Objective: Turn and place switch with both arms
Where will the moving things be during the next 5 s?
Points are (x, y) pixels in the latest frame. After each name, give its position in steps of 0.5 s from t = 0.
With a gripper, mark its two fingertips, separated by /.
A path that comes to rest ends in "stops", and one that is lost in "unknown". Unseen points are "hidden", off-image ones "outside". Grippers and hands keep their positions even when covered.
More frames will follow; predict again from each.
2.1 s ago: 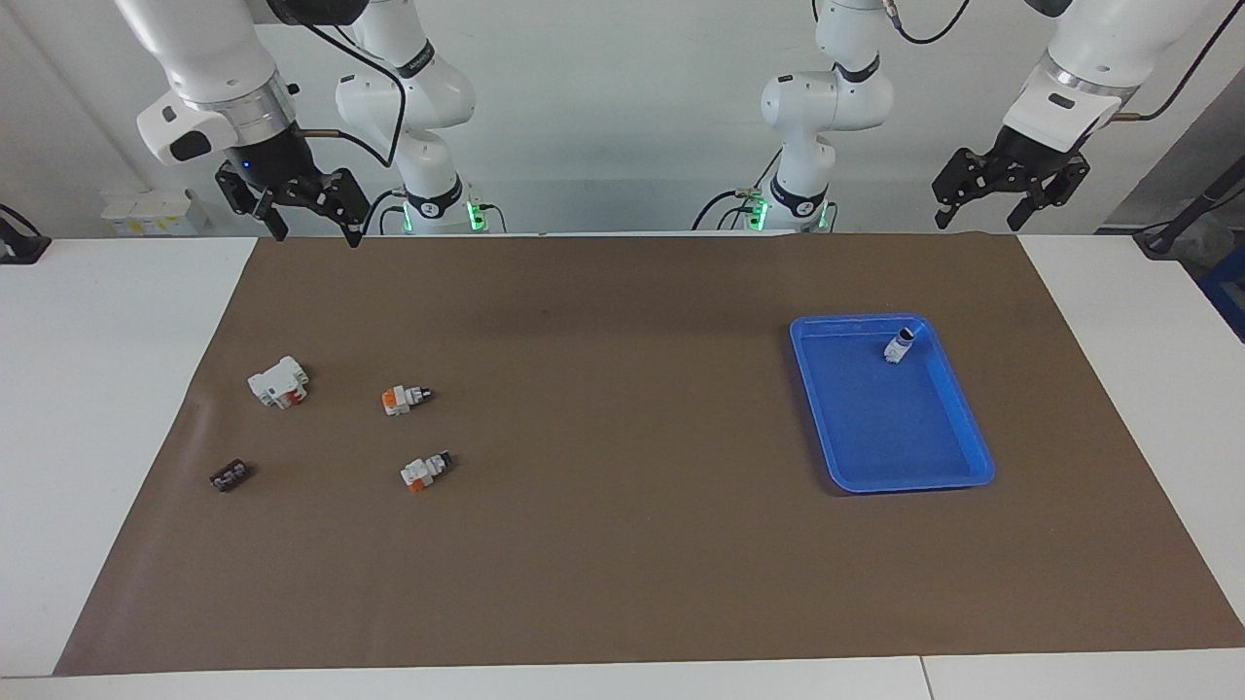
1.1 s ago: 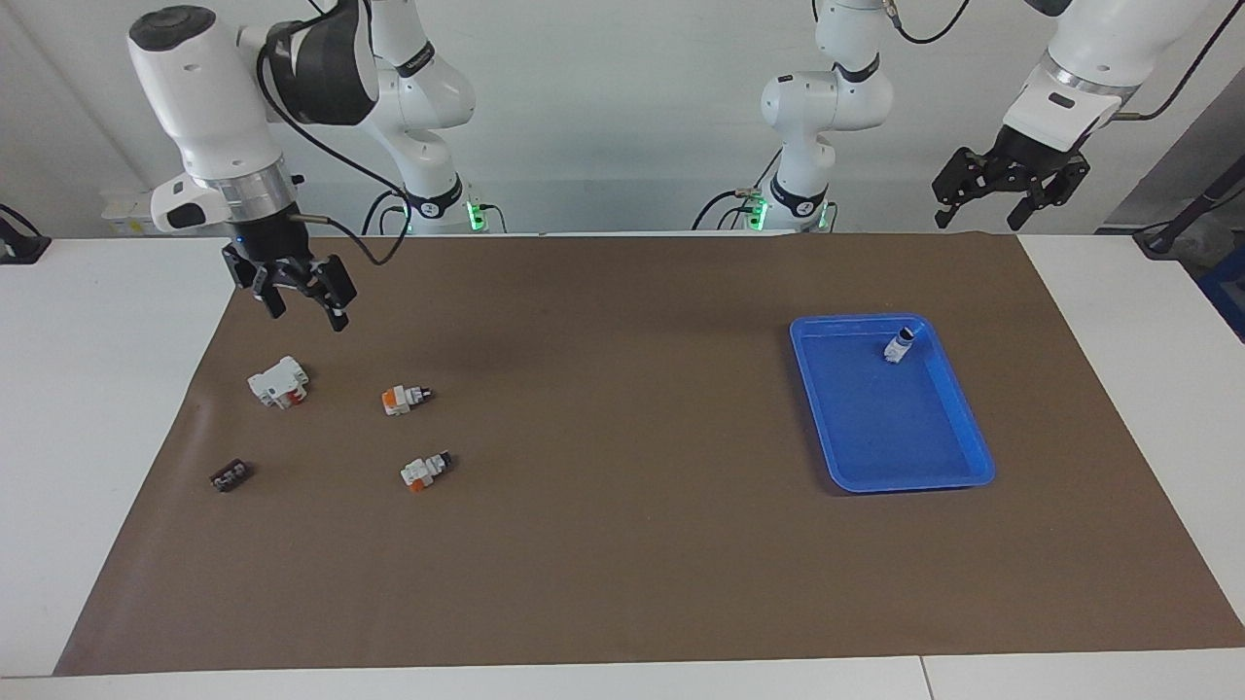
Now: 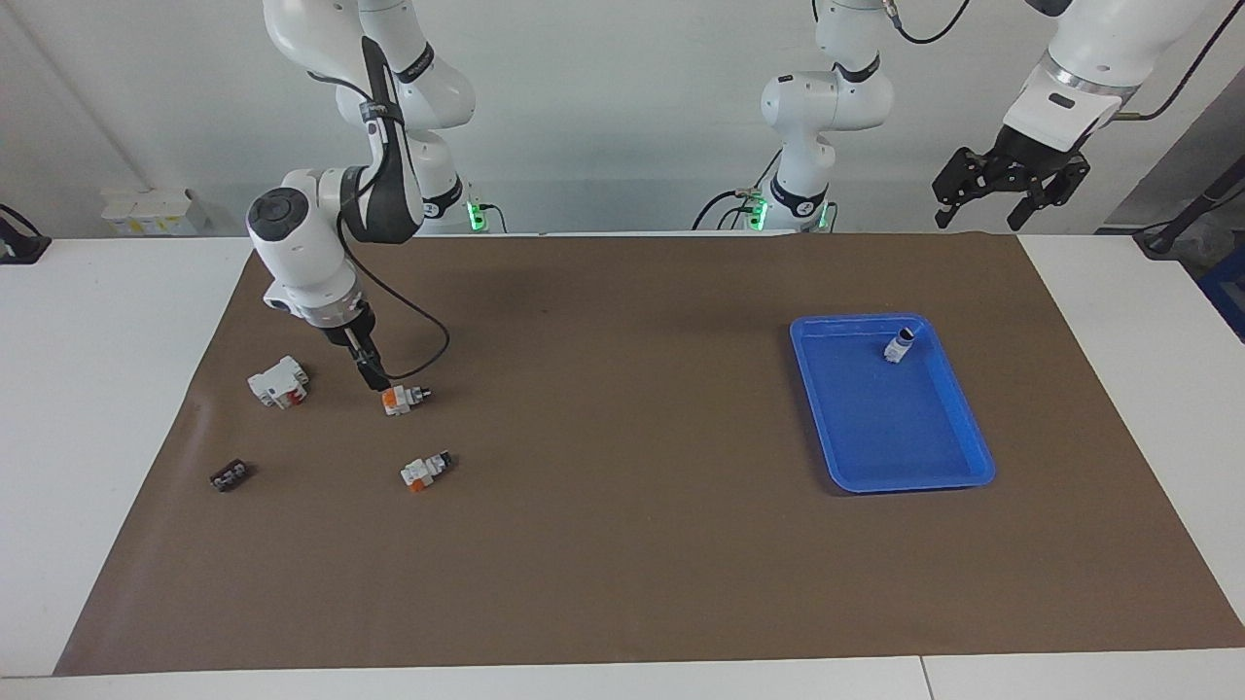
white and orange rotary switch: (405, 399) (405, 399) (407, 395) (459, 372) (539, 340) (642, 277) (694, 227) (708, 217) stops
robot's left gripper: (945, 222)/(1013, 223) (945, 222)/(1012, 223) (945, 222)/(1012, 223) (945, 222)/(1012, 223) (945, 222)/(1012, 222) (937, 221)/(1005, 222) (879, 220)/(938, 215) (826, 223)/(850, 189) (820, 231)/(804, 180) (810, 233)/(771, 180) (784, 236)/(743, 192)
robot's right gripper: (377, 360)/(389, 398) (397, 380)/(406, 418) (402, 393)/(406, 410) (455, 373)/(457, 393) (559, 342)/(559, 364) (644, 277)/(644, 300) (706, 220)/(710, 242) stops

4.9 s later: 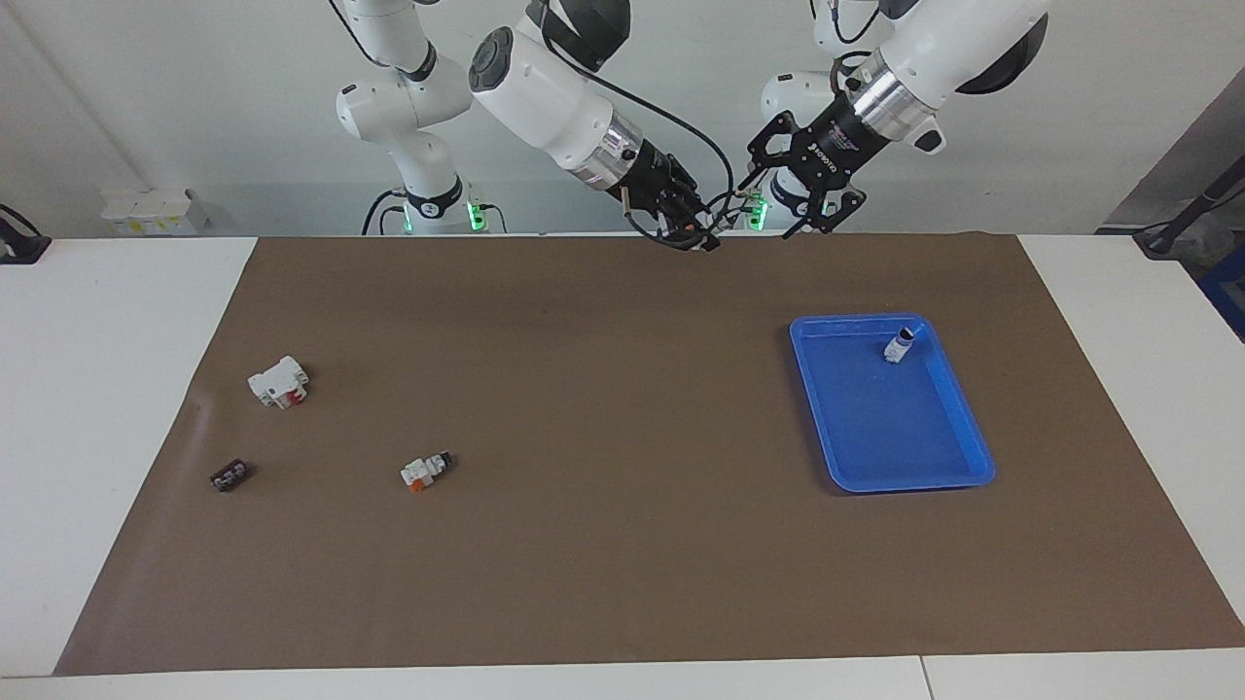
robot's left gripper: (787, 234)/(745, 188) (769, 230)/(737, 195) (759, 226)/(729, 192) (747, 223)/(721, 192) (738, 217)/(728, 205) stops

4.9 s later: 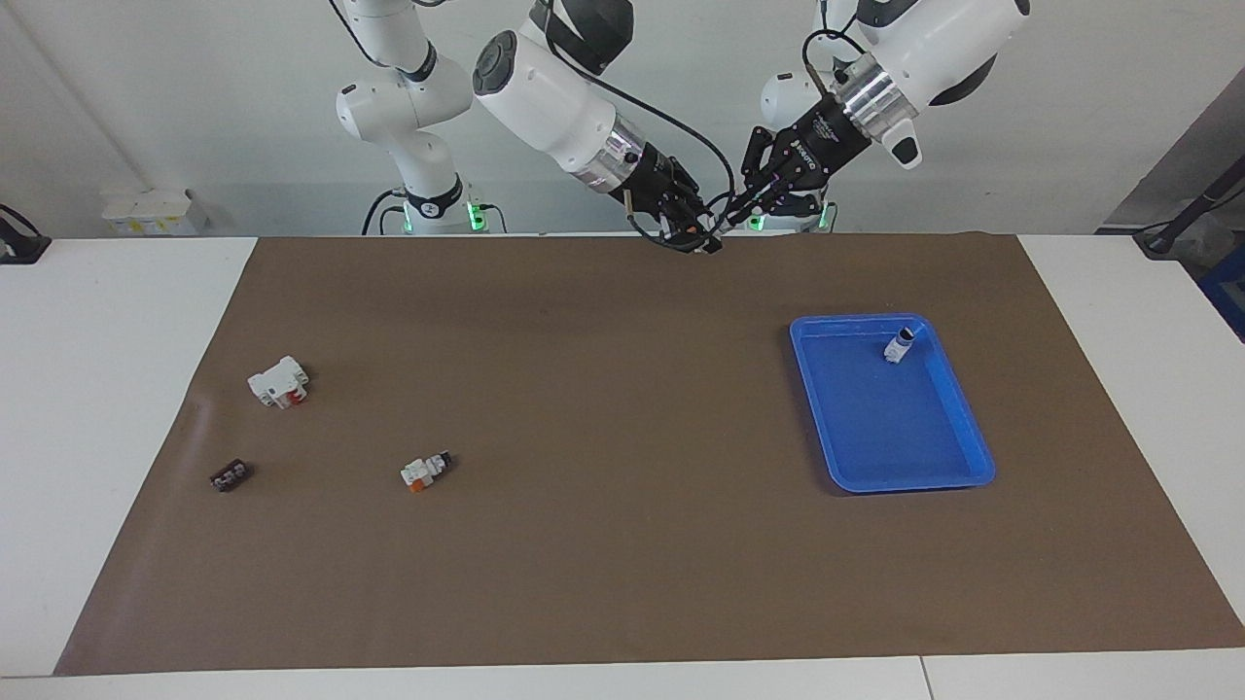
white and orange rotary switch: (708, 222) (708, 220) (708, 220) (710, 219) (713, 216) (720, 211) (725, 210) (744, 221) (794, 259) (833, 308) (844, 354)
robot's left gripper: (736, 220)/(731, 214) (735, 215)/(732, 210) (733, 214)/(732, 210) (733, 213)/(733, 210) (735, 208)/(737, 207) (741, 200)/(744, 201) (745, 191)/(749, 192) (771, 199)/(775, 200) (813, 239)/(818, 240) (847, 290)/(851, 289) (855, 340)/(860, 339)
robot's right gripper: (716, 226)/(718, 248) (716, 224)/(719, 246) (716, 224)/(718, 246) (716, 223)/(719, 245) (718, 219)/(722, 241) (724, 213)/(728, 234) (715, 204)/(721, 243) (672, 198)/(686, 243) (589, 250)/(624, 275) (418, 313)/(469, 331) (322, 287)/(385, 300)

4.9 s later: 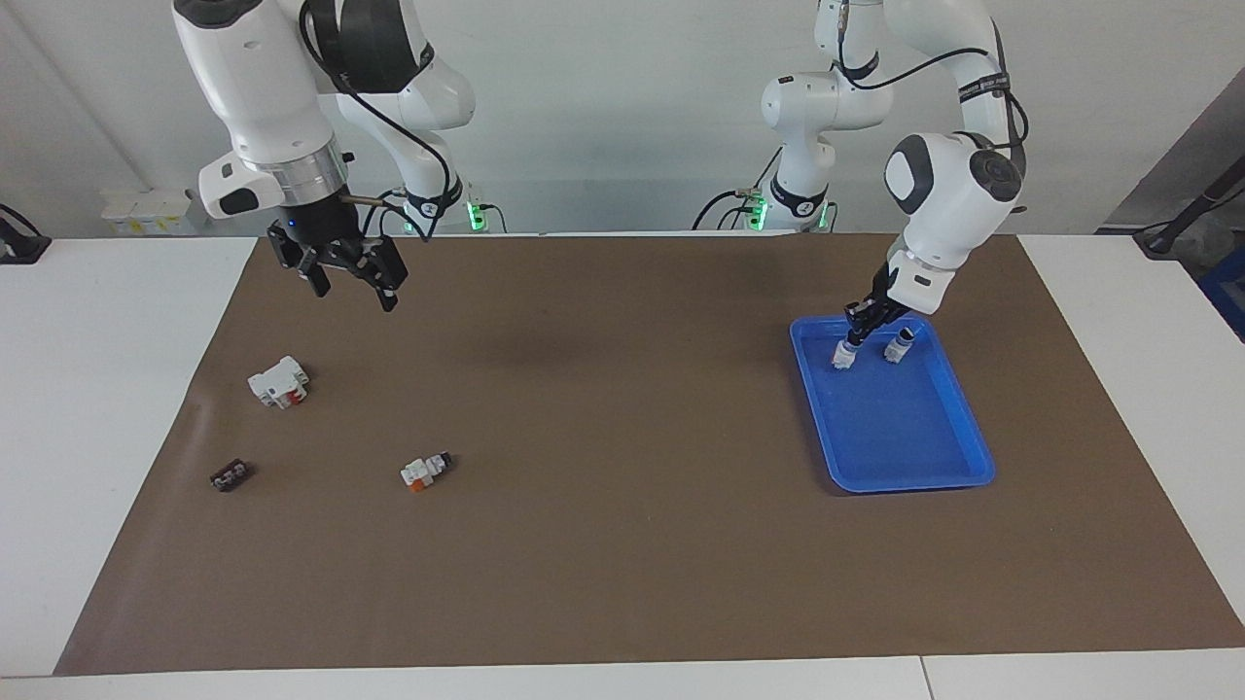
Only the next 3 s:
robot's left gripper: (855, 337)/(860, 335) (854, 347)/(869, 344) (883, 310)/(933, 302) (922, 263)/(987, 261) (953, 231)/(1020, 232) (954, 221)/(1020, 221) (960, 221)/(1026, 220)
robot's right gripper: (328, 294)/(391, 308) (277, 234)/(347, 242) (271, 232)/(343, 240) (265, 244)/(339, 249) (272, 241)/(343, 249) (274, 234)/(345, 242) (270, 227)/(341, 236)

